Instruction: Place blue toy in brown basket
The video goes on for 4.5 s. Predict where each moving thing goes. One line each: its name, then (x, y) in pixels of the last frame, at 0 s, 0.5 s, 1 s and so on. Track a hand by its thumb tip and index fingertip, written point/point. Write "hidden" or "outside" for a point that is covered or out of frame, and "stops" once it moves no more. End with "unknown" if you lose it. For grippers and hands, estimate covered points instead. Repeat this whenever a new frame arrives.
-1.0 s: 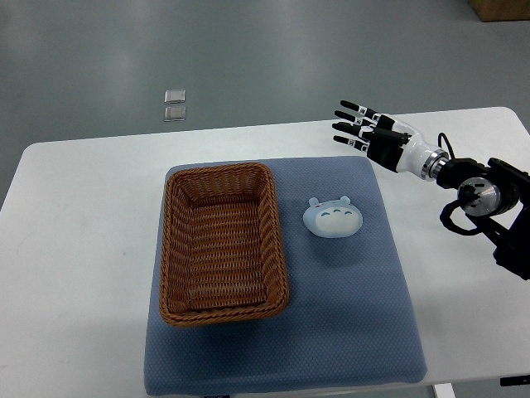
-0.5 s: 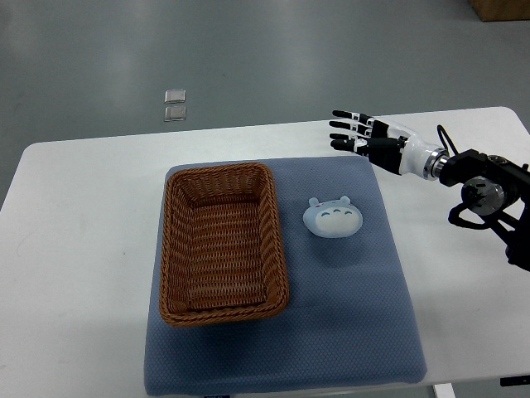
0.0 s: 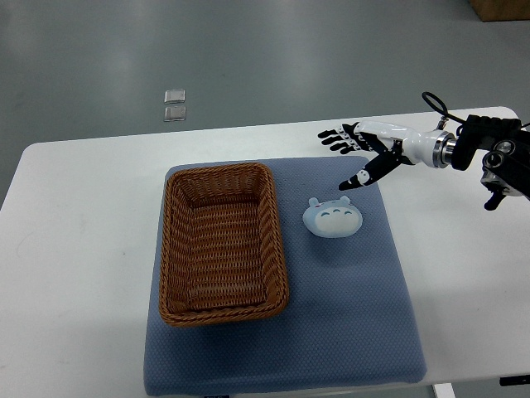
light blue plush toy: (333, 219) (333, 219) (332, 220) (324, 217) (289, 184) (208, 225) (202, 257) (202, 270) stops
black and white robot hand: (340, 187)/(319, 135) (344, 222)/(304, 176) (343, 232)/(310, 191) (329, 222)/(313, 200) (295, 185)/(278, 165) (217, 227)/(190, 204) (217, 243)/(178, 202) (253, 175)/(223, 130) (345, 124)/(317, 94) (359, 132)/(336, 106)

